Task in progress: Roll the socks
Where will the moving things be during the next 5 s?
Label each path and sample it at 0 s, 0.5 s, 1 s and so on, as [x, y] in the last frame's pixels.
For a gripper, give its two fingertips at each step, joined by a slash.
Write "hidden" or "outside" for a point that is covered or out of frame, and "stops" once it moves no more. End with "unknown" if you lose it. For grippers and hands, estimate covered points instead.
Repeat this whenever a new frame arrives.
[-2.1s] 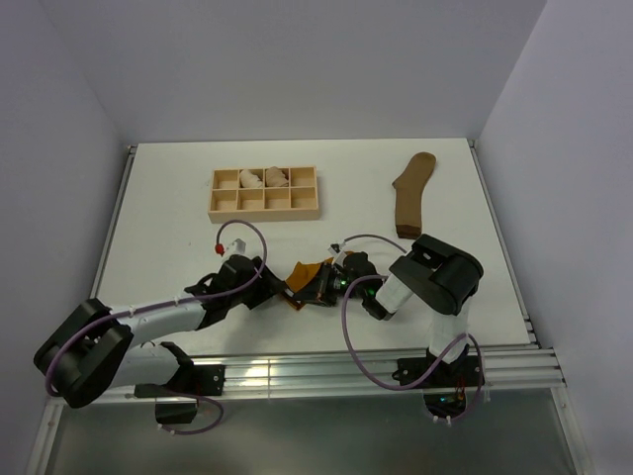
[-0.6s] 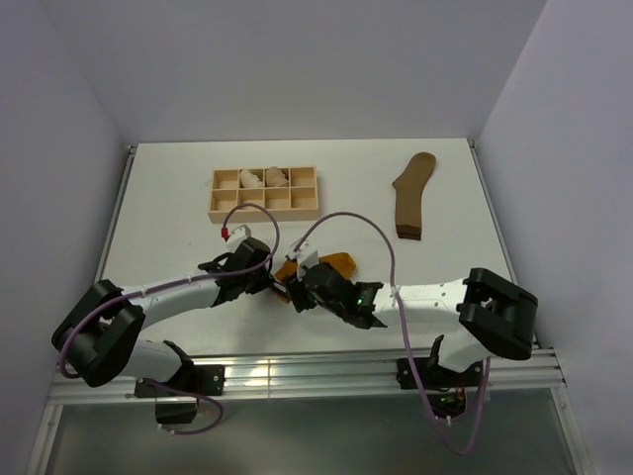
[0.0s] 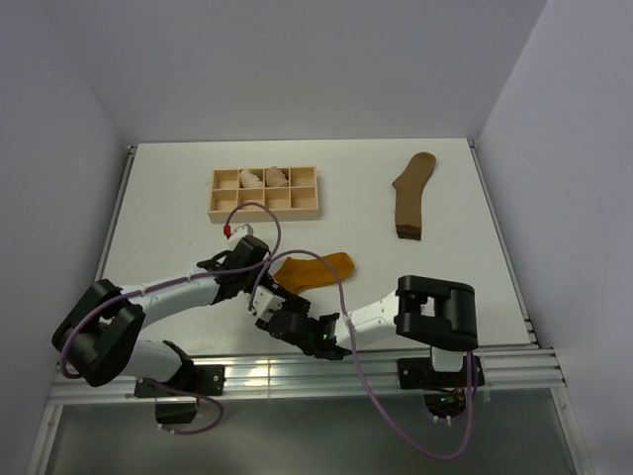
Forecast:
robot's left gripper: [267, 281]/[271, 280] [267, 282]/[271, 280] [261, 283]/[276, 276] [243, 284]/[263, 268] [248, 286]/[265, 272] [258, 292]/[274, 280] [262, 292]/[278, 281] [267, 288]/[275, 283] stops
robot's right gripper: [275, 310]/[286, 294] [275, 302]/[280, 294] [276, 297]/[277, 295] [283, 295]/[284, 294] [284, 293]/[286, 293] [286, 296]/[287, 296] [286, 296]/[287, 296] [285, 296]/[286, 296] [288, 289]/[295, 290] [282, 300]/[299, 287] [275, 311]/[287, 294]

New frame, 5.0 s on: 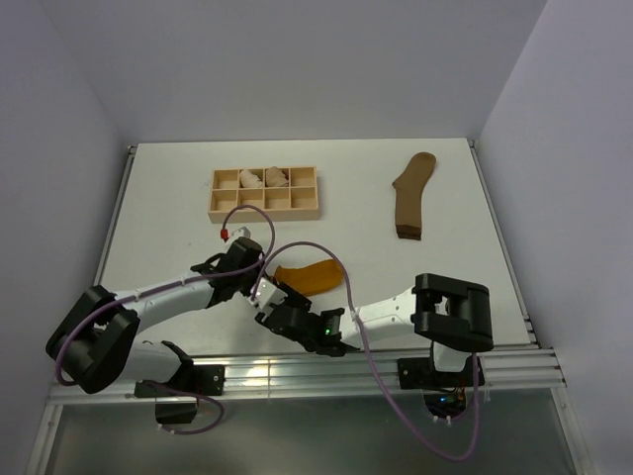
orange sock: [309, 278] [309, 278] [309, 279] [308, 279] [308, 281] [313, 285] [317, 288] [318, 289] [319, 289] [319, 289] [316, 280]
robot's left gripper: [270, 285]/[272, 284] [271, 284]/[273, 283] [270, 283]/[272, 282] [246, 287]/[266, 271] [252, 290]/[269, 275] [265, 292]/[283, 279] [269, 291]/[286, 279] [275, 290]/[290, 280] [283, 288]/[290, 284] stops
robot's right gripper: [274, 310]/[286, 294] [270, 310]/[279, 296] [275, 298]/[275, 298] [276, 296]/[276, 296] [286, 292]/[286, 292] [291, 295]/[291, 295] [294, 294]/[294, 294] [295, 295]/[295, 295] [296, 294]/[296, 294] [310, 278]/[319, 279] [318, 274]/[325, 275]

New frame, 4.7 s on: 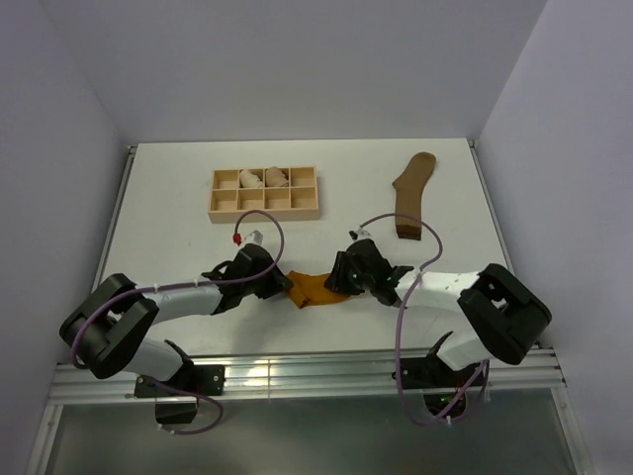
orange sock: [319, 289] [313, 272] [315, 268] [315, 266] [315, 267] [314, 269] [313, 271] [313, 270] [312, 271] [307, 269] [302, 266]
robot's left gripper: [287, 285]/[291, 283] [285, 280]/[289, 279] [285, 272]/[288, 270] [282, 276]/[286, 273] [281, 277]/[285, 274] [278, 278]/[282, 275] [267, 283]/[280, 272] [268, 272]/[281, 264] [287, 263]/[300, 259] [306, 261]/[317, 260] [315, 262]/[315, 262]
robot's right gripper: [325, 283]/[333, 285] [314, 253]/[322, 253] [296, 258]/[312, 250] [286, 298]/[300, 284] [281, 290]/[296, 277] [283, 287]/[287, 282] [283, 285]/[286, 283] [290, 285]/[293, 283] stops

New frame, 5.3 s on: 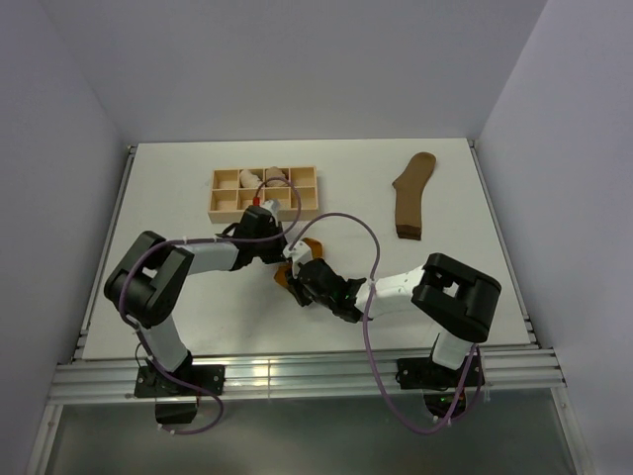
robot's left gripper: [294, 256]/[294, 256] [288, 253]/[288, 253] [281, 252]/[282, 251] [272, 245]/[276, 244] [256, 244]/[270, 236] [261, 289]/[274, 278] [265, 282]/[277, 271] [268, 277]/[279, 266] [274, 274]/[281, 267] [282, 271]/[287, 266] [282, 270]/[287, 267]
robot's right gripper: [289, 288]/[292, 286] [285, 287]/[287, 285] [282, 281]/[284, 280] [284, 280]/[286, 280] [285, 279]/[286, 279] [286, 278]/[287, 279] [286, 278]/[288, 278] [286, 278]/[288, 279] [286, 278]/[288, 279] [301, 276]/[308, 276] [304, 282]/[320, 274]

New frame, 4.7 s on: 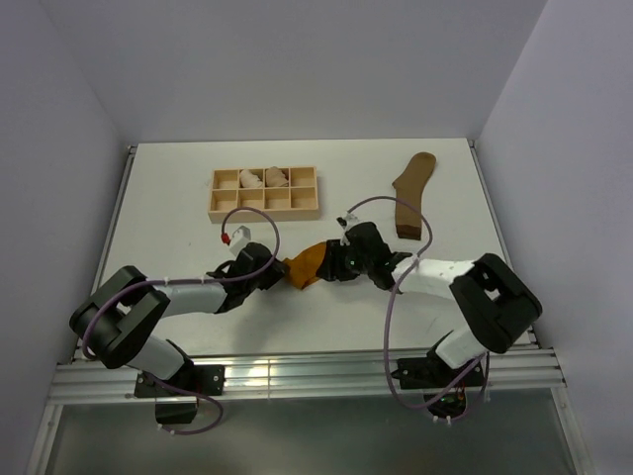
robot's left gripper: [282, 271]/[287, 266] [282, 271]/[287, 267] [281, 270]/[286, 267] [283, 273]/[288, 269] [285, 275]/[291, 271] [287, 276]/[292, 272] [287, 276]/[292, 273] [282, 277]/[287, 273] [264, 276]/[280, 259] [275, 263]/[292, 251] [295, 259]/[311, 256]
robot's right gripper: [316, 273]/[326, 272] [291, 284]/[310, 271] [283, 282]/[300, 268] [291, 296]/[305, 282] [291, 291]/[307, 275] [284, 292]/[298, 276] [287, 286]/[293, 280] [286, 285]/[287, 283] [285, 286]/[286, 284] [283, 292]/[284, 290] [282, 293]/[283, 292]

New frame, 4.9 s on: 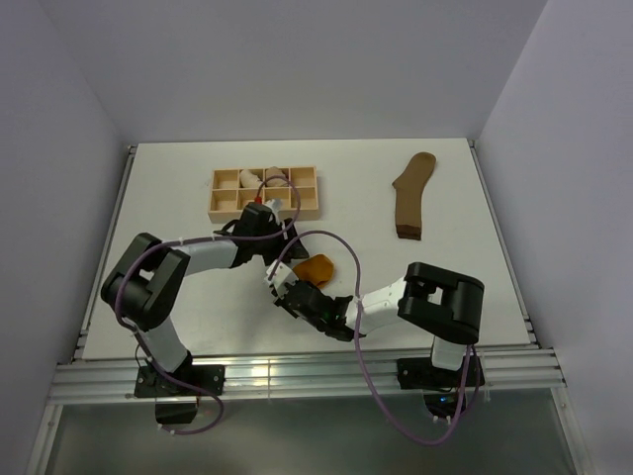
orange sock: [308, 274] [307, 275] [307, 275] [306, 276] [300, 275] [295, 275] [295, 273] [296, 271] stops
robot's left gripper: [290, 260]/[308, 255] [303, 259]/[312, 258] [307, 260]/[319, 260] [315, 263]/[318, 263] [306, 256]/[306, 256] [298, 252]/[298, 252] [293, 252]/[293, 252] [290, 251]/[290, 251] [274, 249]/[290, 245] [261, 271]/[280, 259] [270, 289]/[286, 276]
robot's right gripper: [282, 292]/[283, 291] [282, 293]/[282, 292] [282, 293]/[282, 292] [282, 293]/[282, 292] [287, 293]/[287, 293] [290, 288]/[291, 288] [293, 283]/[293, 283] [296, 280]/[297, 280] stops

